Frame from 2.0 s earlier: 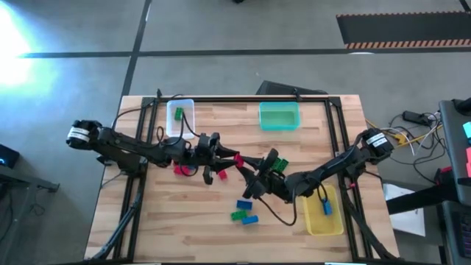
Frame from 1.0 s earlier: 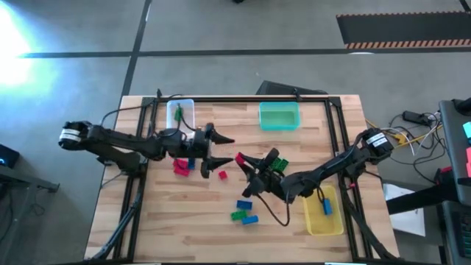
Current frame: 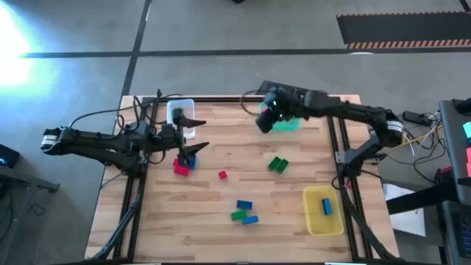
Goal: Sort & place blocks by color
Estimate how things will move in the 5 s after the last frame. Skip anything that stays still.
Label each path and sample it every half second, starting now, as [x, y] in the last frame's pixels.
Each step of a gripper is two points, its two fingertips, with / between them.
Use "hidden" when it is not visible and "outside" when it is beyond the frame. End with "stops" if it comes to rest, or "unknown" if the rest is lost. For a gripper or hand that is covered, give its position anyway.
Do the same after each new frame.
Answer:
small red block: [264, 110] hidden hidden [272, 116] hidden hidden [272, 116] stops
robot's left gripper: [206, 123]/[209, 141] [207, 124]/[209, 143] [207, 125]/[210, 143] [207, 126]/[210, 144] [213, 129]/[216, 146] [203, 143]/[211, 153] [186, 153]/[195, 162] [189, 155]/[198, 164] [189, 156]/[198, 164] stops
robot's right gripper: [265, 115]/[268, 113] [277, 112]/[279, 110] [274, 113]/[277, 111] [272, 112]/[278, 109] [262, 120]/[269, 113] [260, 146]/[265, 137] [263, 148]/[268, 140] stops

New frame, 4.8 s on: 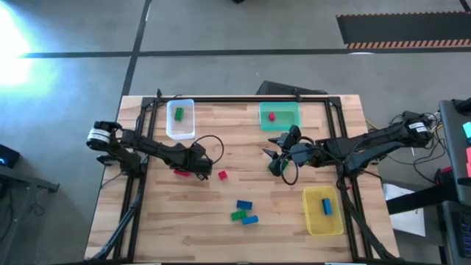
blue block: hidden hidden hidden [224, 166] [222, 167] [221, 169] [220, 170] [219, 175] [218, 179] [217, 183] [217, 184]
robot's left gripper: [192, 157]/[199, 164] [193, 158]/[197, 162] [197, 157]/[201, 162] [225, 163]/[225, 170] [224, 162]/[223, 169] [223, 163]/[223, 172] [225, 166]/[224, 175] [224, 164]/[223, 173] [225, 170]/[224, 178] [223, 180]/[221, 187] [223, 181]/[221, 188]
robot's right gripper: [263, 149]/[268, 141] [263, 149]/[268, 141] [263, 149]/[268, 141] [258, 159]/[260, 148] [251, 173]/[253, 162] [233, 175]/[236, 164] [221, 175]/[224, 164] [222, 175]/[225, 163] [228, 178]/[229, 167] [233, 190]/[231, 181] [225, 187]/[223, 179]

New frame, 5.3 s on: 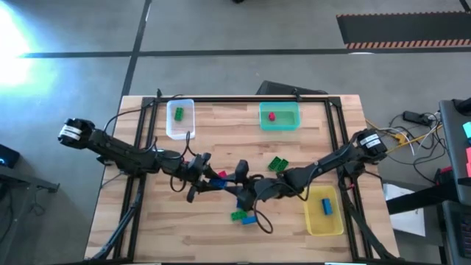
blue block: [218, 184] [218, 184] [224, 183] [234, 180] hidden [315, 204] stops
robot's left gripper: [224, 181]/[222, 188] [223, 182]/[221, 188] [225, 177]/[221, 189] [219, 154]/[220, 171] [218, 147]/[220, 164] stops
robot's right gripper: [224, 187]/[222, 179] [222, 186]/[221, 183] [225, 186]/[223, 183] [262, 183]/[262, 179] [312, 193]/[314, 190] [316, 199]/[321, 192] [299, 180]/[303, 173] [275, 177]/[277, 174] [275, 166]/[275, 166] [275, 164]/[275, 164] [261, 164]/[262, 164]

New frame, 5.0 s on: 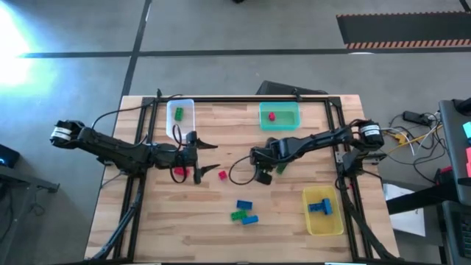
green block: hidden hidden hidden hidden [234, 171] [224, 168] [222, 168] [218, 161] [214, 150] hidden hidden
robot's left gripper: [217, 148]/[220, 164] [217, 148]/[220, 164] [217, 148]/[220, 164] [217, 148]/[220, 164] [219, 150]/[220, 166] [225, 160]/[224, 177] [229, 161]/[228, 177] [229, 164]/[228, 171] [224, 149]/[225, 155] [186, 106]/[191, 109] [181, 102]/[190, 107]
robot's right gripper: [261, 164]/[262, 164] [262, 169]/[258, 162] [262, 166]/[257, 159] [257, 166]/[255, 161] [234, 174]/[234, 169] [224, 173]/[224, 167] [220, 172]/[221, 166] [220, 172]/[221, 166] [222, 174]/[224, 158] [233, 167]/[237, 153] [232, 169]/[237, 155]

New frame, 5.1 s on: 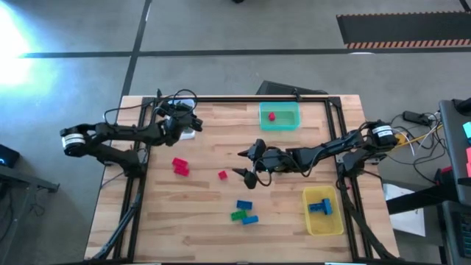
small red block: [222, 175] [222, 175] [222, 175] [222, 175] [224, 176] [229, 178] [234, 180] [235, 183] [236, 187] [236, 191] [236, 191]
robot's left gripper: [181, 102]/[191, 107] [198, 114]/[206, 122] [219, 158]/[220, 170] [222, 170]/[223, 181] [221, 166]/[223, 176] [222, 169]/[223, 174] [233, 177]/[232, 183] [233, 185]/[232, 190] stops
robot's right gripper: [232, 169]/[237, 155] [234, 171]/[239, 158] [237, 176]/[242, 162] [238, 183]/[242, 168] [238, 182]/[242, 167] [238, 182]/[242, 168] [241, 193]/[241, 176] [240, 201]/[236, 185] [240, 199]/[236, 187] [238, 193]/[237, 190] [239, 194]/[237, 189]

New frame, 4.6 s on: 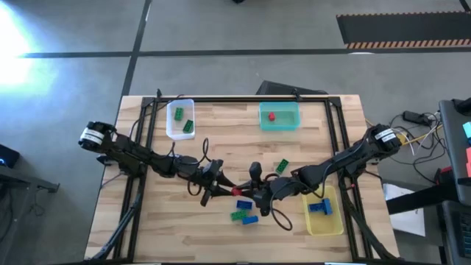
small red block: [236, 191] [236, 191] [236, 191] [235, 192] [236, 192] hidden hidden hidden hidden hidden [279, 113]
robot's left gripper: [235, 187]/[234, 192] [235, 186]/[234, 192] [235, 187]/[233, 192] [234, 188]/[233, 194] [235, 187]/[233, 194] [232, 175]/[230, 189] [213, 150]/[218, 163] [213, 149]/[217, 162] [212, 151]/[217, 163] [184, 156]/[193, 165] [174, 160]/[183, 168]
robot's right gripper: [238, 193]/[237, 190] [239, 195]/[237, 189] [238, 199]/[235, 192] [233, 196]/[230, 190] [233, 195]/[231, 192] [246, 192]/[244, 188] [262, 132]/[262, 128] [280, 106]/[283, 103] [277, 109]/[283, 104] [262, 125]/[266, 119] [254, 134]/[257, 129]

